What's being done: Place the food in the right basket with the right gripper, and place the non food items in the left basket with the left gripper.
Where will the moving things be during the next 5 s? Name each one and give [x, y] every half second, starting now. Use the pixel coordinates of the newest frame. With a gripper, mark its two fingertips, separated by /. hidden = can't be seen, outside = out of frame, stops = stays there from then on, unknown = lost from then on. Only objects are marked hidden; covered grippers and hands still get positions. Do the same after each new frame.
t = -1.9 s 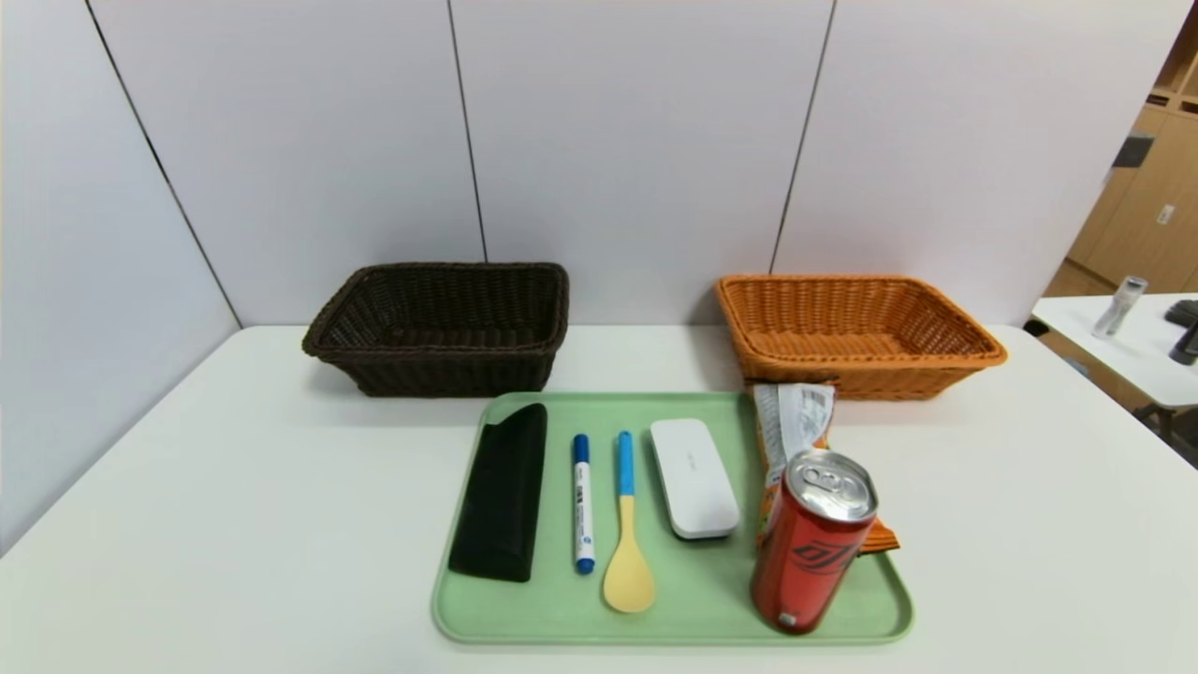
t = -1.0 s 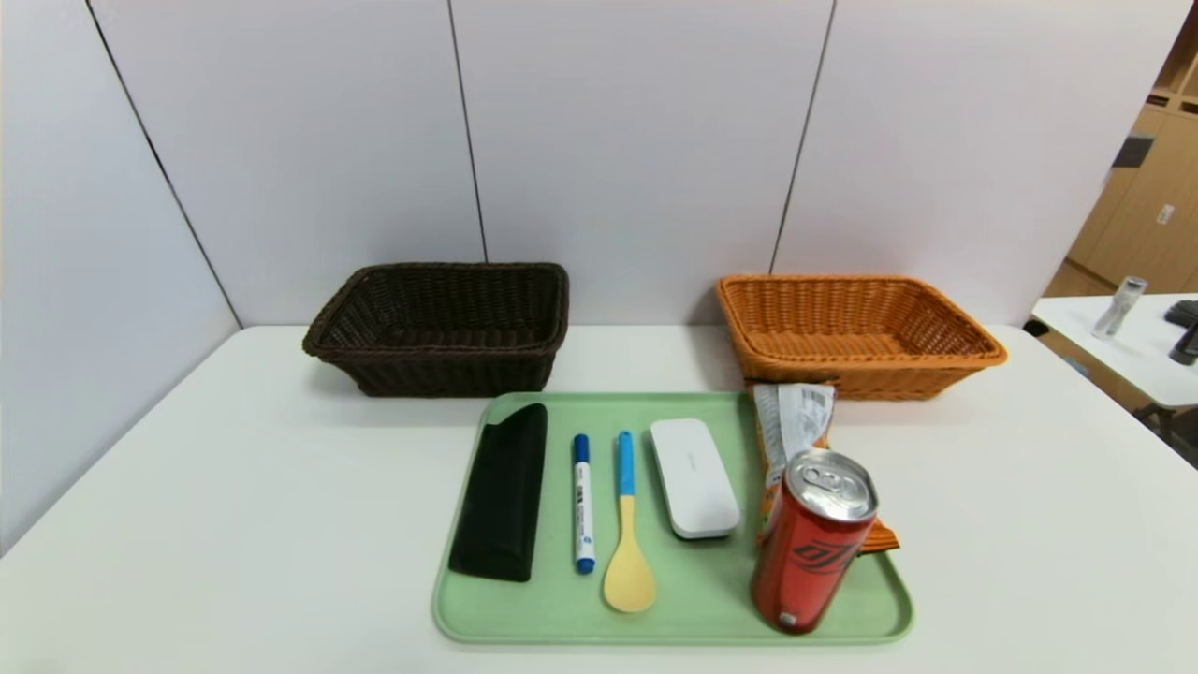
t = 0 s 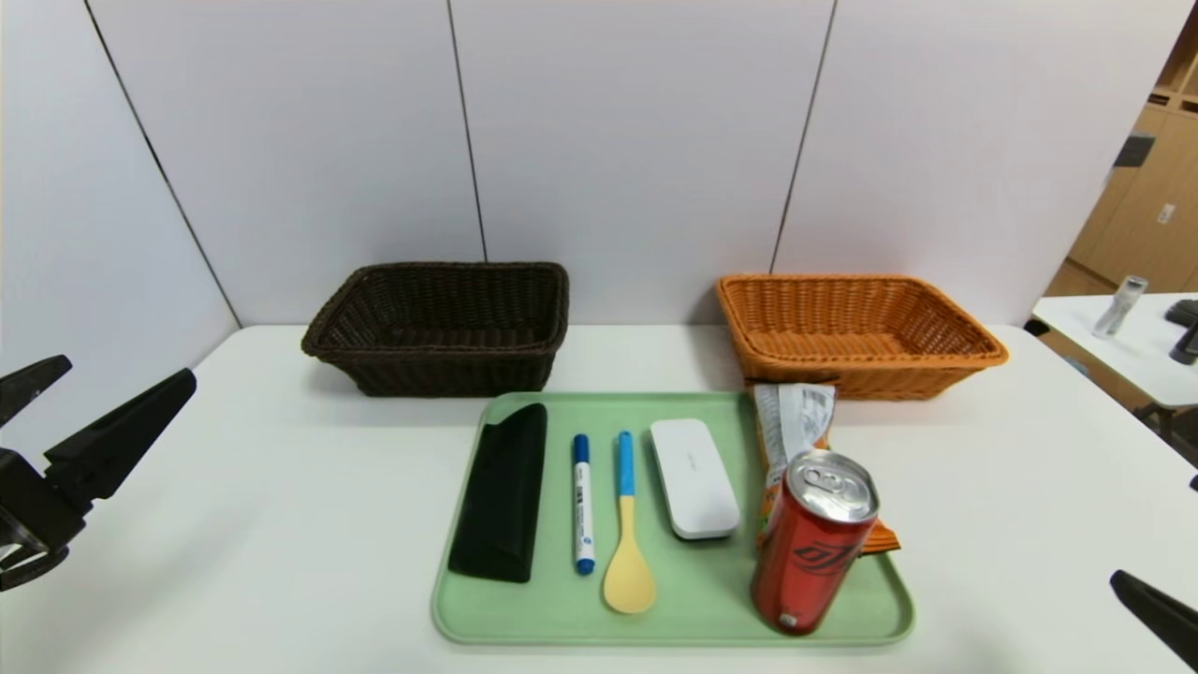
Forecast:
red soda can: [814, 541] [814, 541] [814, 541] [814, 541] [814, 541] [812, 543] [824, 464] [863, 322] [932, 161] [932, 238] [918, 266]
robot's left gripper: [63, 371]/[178, 379] [82, 379]/[194, 387] [81, 377]/[193, 386] [89, 369]/[197, 376] [85, 356]/[194, 365] [82, 358]/[191, 368] [81, 361]/[189, 371] [81, 364]/[190, 373] [83, 361]/[191, 370] [100, 342]/[207, 348] [155, 306]/[255, 309]
robot's right gripper: [1142, 566]/outside [998, 652]/[1048, 550] [869, 591]/[914, 496] [796, 561]/[842, 474] [770, 554]/[808, 488] [778, 558]/[802, 513] [782, 503]/[806, 462] [823, 337]/[852, 319] [908, 157]/[943, 160] [913, 235]/[950, 237] [902, 263]/[939, 263]

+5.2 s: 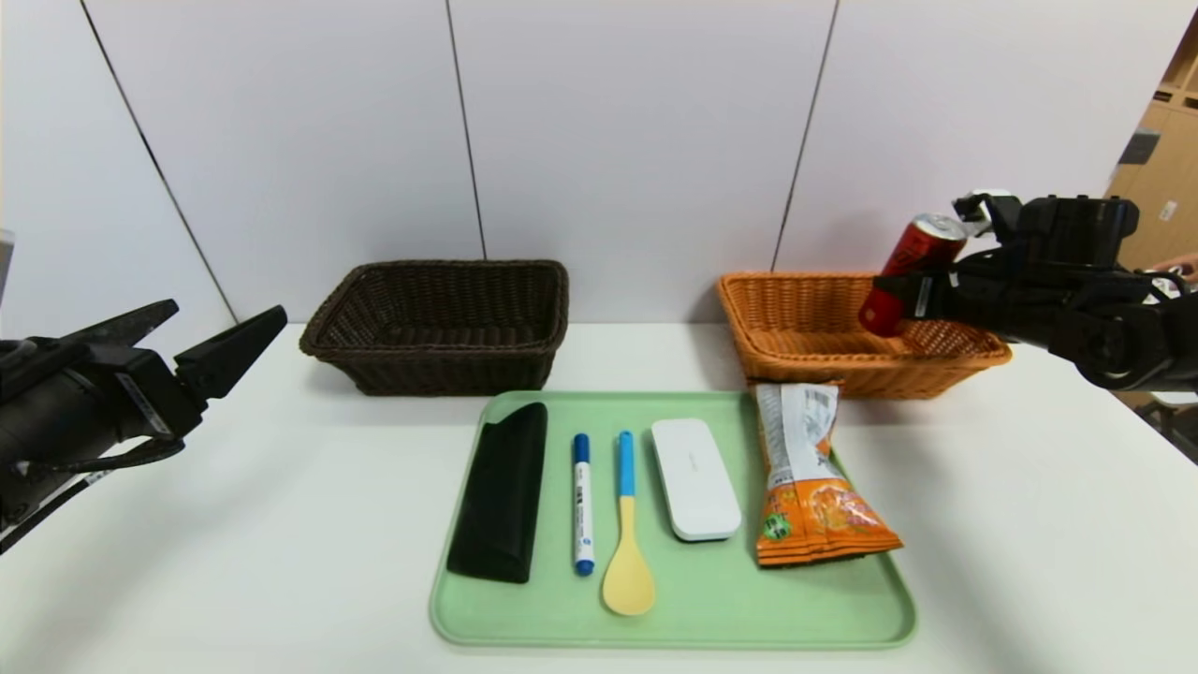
red soda can: [912, 275] [902, 295] [895, 306] stops
robot's left gripper: [175, 314]/[273, 316] [184, 319]/[280, 321] [183, 321]/[279, 323] [177, 318]/[275, 320] [173, 324]/[271, 326] [178, 338]/[276, 344] [169, 335]/[277, 362] [160, 328]/[270, 356] [165, 334]/[274, 362] [175, 333]/[281, 360] [181, 325]/[287, 352]
robot's right gripper: [898, 270]/[935, 269] [893, 284]/[930, 282] [885, 288]/[938, 285] [893, 292]/[960, 287] [939, 310]/[1022, 304] [921, 356]/[1002, 348] [843, 384]/[918, 381] [804, 412]/[885, 408] [779, 416]/[854, 412] [775, 423]/[835, 418] [797, 409]/[804, 408]

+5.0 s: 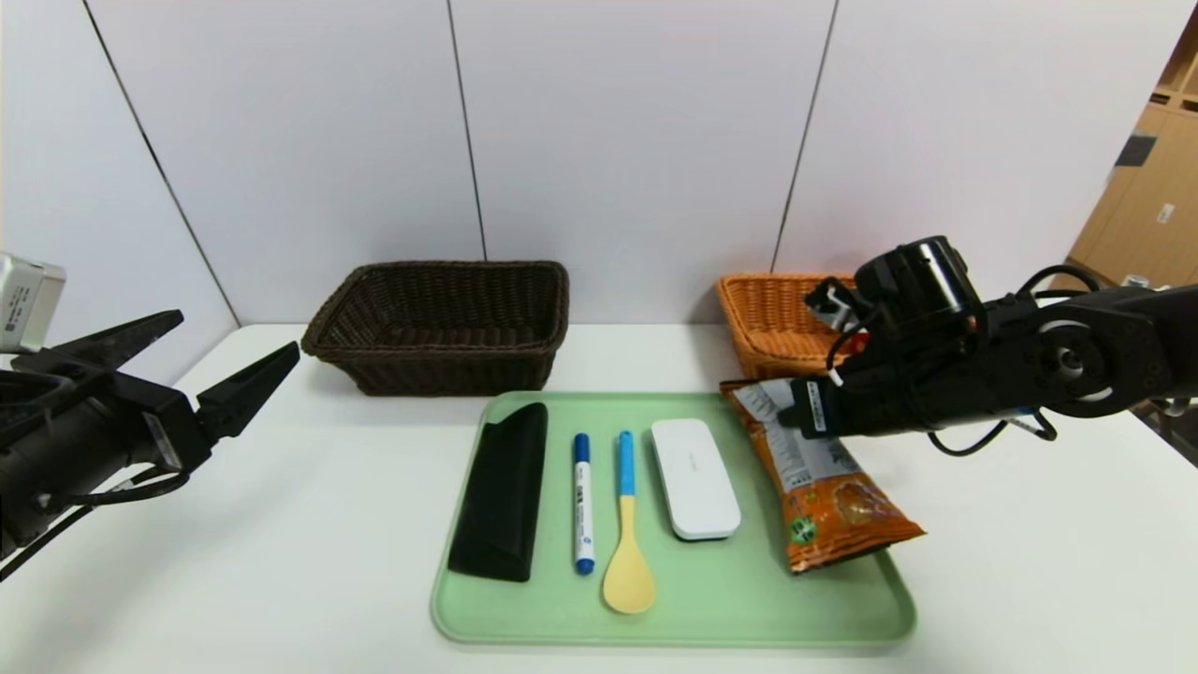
orange snack bag: [816, 477] [816, 484] [816, 489] [816, 489] [816, 489] [815, 489] [810, 492] [809, 486] [808, 475] [805, 400] [820, 244]
robot's right gripper: [797, 409]/[804, 408] [805, 398]/[807, 398] [815, 360]/[817, 360] [805, 383]/[839, 376] [779, 413]/[840, 401] [754, 442]/[823, 427] [762, 447]/[810, 437] [781, 443]/[796, 439] [790, 428]/[804, 425] [810, 369]/[821, 367] [840, 180]/[851, 180]

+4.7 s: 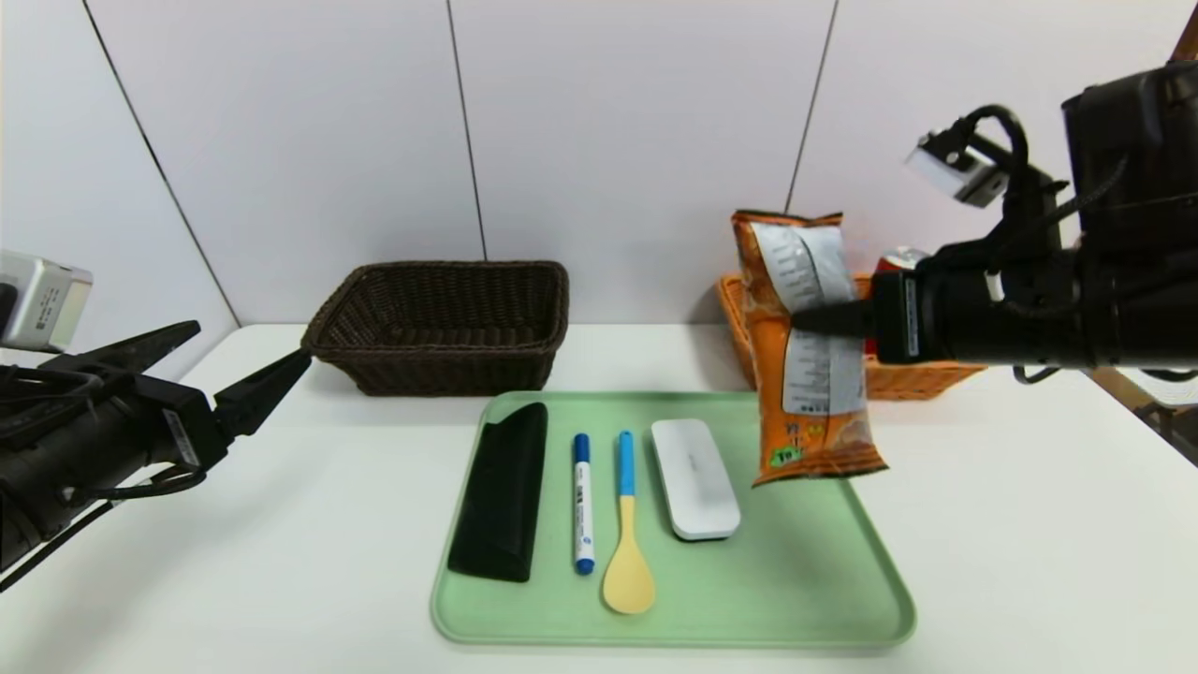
orange snack bag: [807, 348] [826, 192] [816, 218] [804, 257] [800, 283] [797, 300] stops
robot's right gripper: [819, 318]/[830, 317] [847, 158]/[858, 158] [835, 184]/[846, 183] [819, 232]/[829, 231] [801, 250]/[834, 247] [797, 226]/[853, 221] [763, 256]/[832, 248] [711, 398]/[788, 373] [681, 455]/[757, 420] [675, 476]/[749, 440] [679, 475]/[731, 449]

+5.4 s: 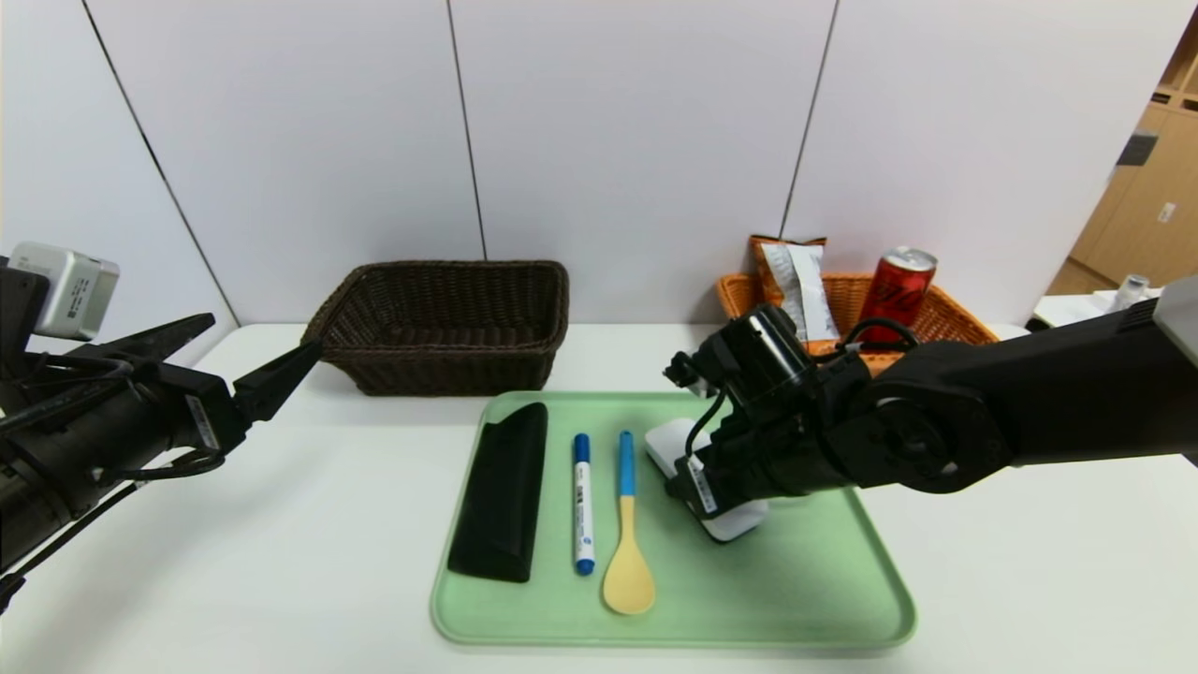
white rectangular case: [706, 479] [667, 356] [583, 234] [527, 217] [507, 249] [509, 263] [500, 321] [496, 341] stops
robot's left gripper: [213, 327]/[311, 347] [213, 330]/[311, 349] [214, 332]/[312, 351] [217, 339]/[314, 358] [217, 341]/[314, 361] [217, 343]/[313, 361] [217, 342]/[313, 361] [217, 342]/[313, 360] [217, 338]/[314, 356] [218, 334]/[314, 352] [262, 337]/[353, 358]
robot's right gripper: [682, 475]/[725, 454] [657, 372]/[704, 356] [563, 231]/[614, 217] [502, 215]/[553, 199] [484, 253]/[532, 234] [488, 267]/[534, 248] [487, 265]/[543, 243] [480, 251]/[551, 225] [564, 142]/[647, 119] [885, 74]/[988, 45] [1006, 245]/[1120, 231]

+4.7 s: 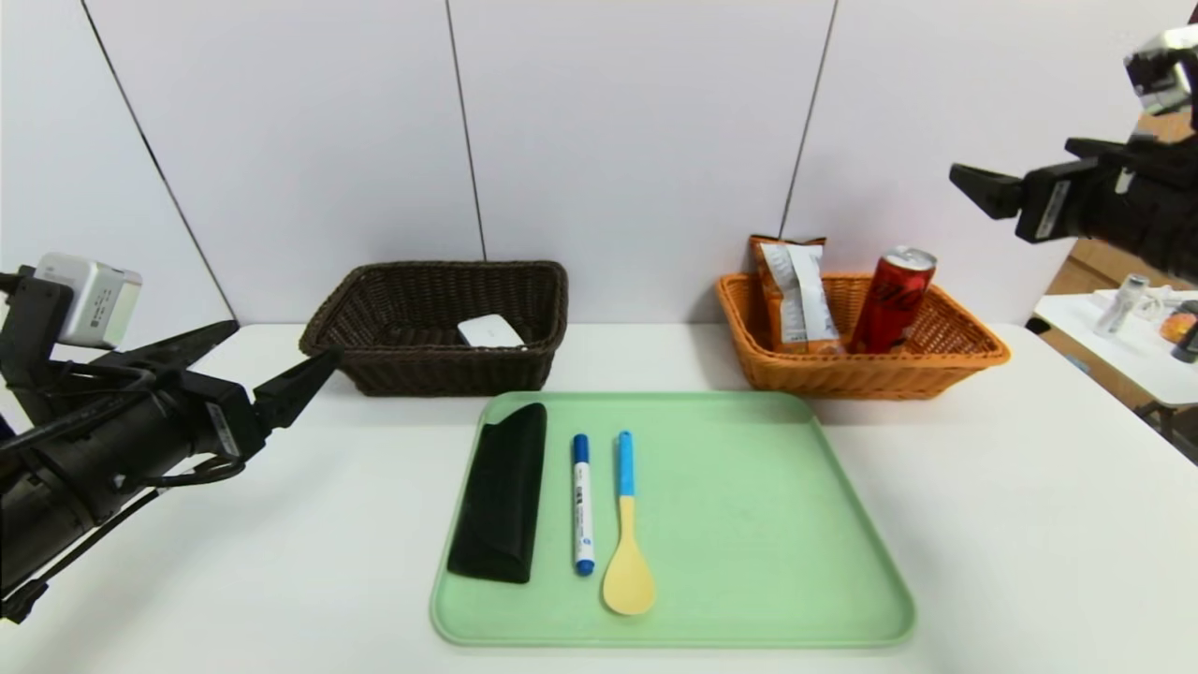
black glasses pouch: [500, 494] [500, 494] [500, 494] [500, 494] [500, 494] [512, 496] [522, 497] [524, 498] [525, 434] [486, 307] [434, 242]
robot's left gripper: [232, 334]/[326, 353] [314, 341]/[400, 369] [396, 365]/[481, 390] [462, 464]/[558, 465] [472, 469]/[564, 472] [475, 474]/[554, 477] [503, 480]/[542, 482] [501, 480]/[541, 482] [518, 412]/[521, 412] [473, 296]/[477, 296] [396, 202]/[399, 202]
robot's right gripper: [969, 148]/[1079, 125] [1027, 322]/[1142, 314] [1038, 381]/[1154, 374] [1037, 396]/[1152, 389] [1037, 396]/[1152, 389] [1036, 399]/[1150, 391] [1036, 397]/[1149, 392] [1034, 399]/[1148, 393] [1030, 403]/[1142, 397] stops

